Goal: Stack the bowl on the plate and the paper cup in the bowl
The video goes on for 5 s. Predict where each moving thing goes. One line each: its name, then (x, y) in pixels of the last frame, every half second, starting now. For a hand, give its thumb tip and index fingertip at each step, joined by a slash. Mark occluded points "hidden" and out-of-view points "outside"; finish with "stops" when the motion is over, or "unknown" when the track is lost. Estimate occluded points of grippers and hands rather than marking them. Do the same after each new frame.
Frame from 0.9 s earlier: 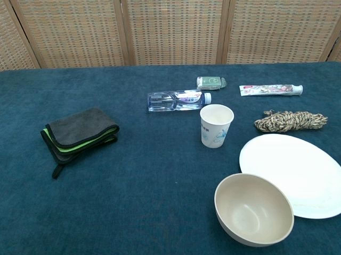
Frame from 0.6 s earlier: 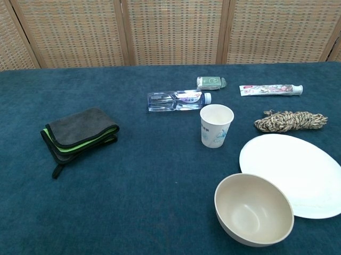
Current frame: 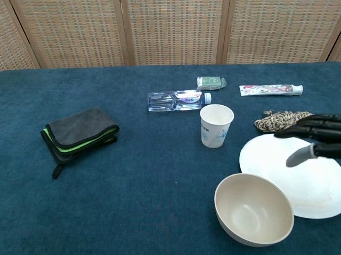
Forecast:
beige bowl: (254, 210) (253, 209) (247, 206) (241, 189) (291, 123) (295, 150) (304, 155) (310, 159) stops
right robot hand: (340, 205)/(288, 164) (316, 234)/(263, 203) (281, 227)/(275, 225) (279, 202)/(277, 199) (327, 134)/(322, 130) (324, 159)/(319, 156) (335, 168)/(308, 146) (339, 156)/(298, 118) (306, 128)/(271, 92) (250, 126)/(229, 107) (233, 129)/(221, 118)

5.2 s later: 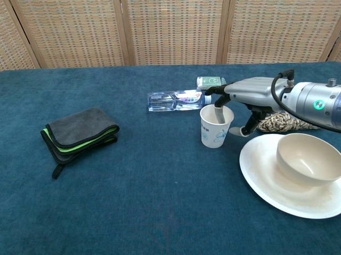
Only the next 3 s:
white paper cup: (216, 125) (215, 126) (254, 85) (322, 119) (323, 139) (323, 149) (315, 151)
right robot hand: (229, 130)/(222, 123) (226, 122)/(223, 117) (269, 79)/(265, 74) (340, 116)/(340, 112) (340, 138)/(340, 133) (340, 152)/(340, 143) (340, 163)/(334, 147)

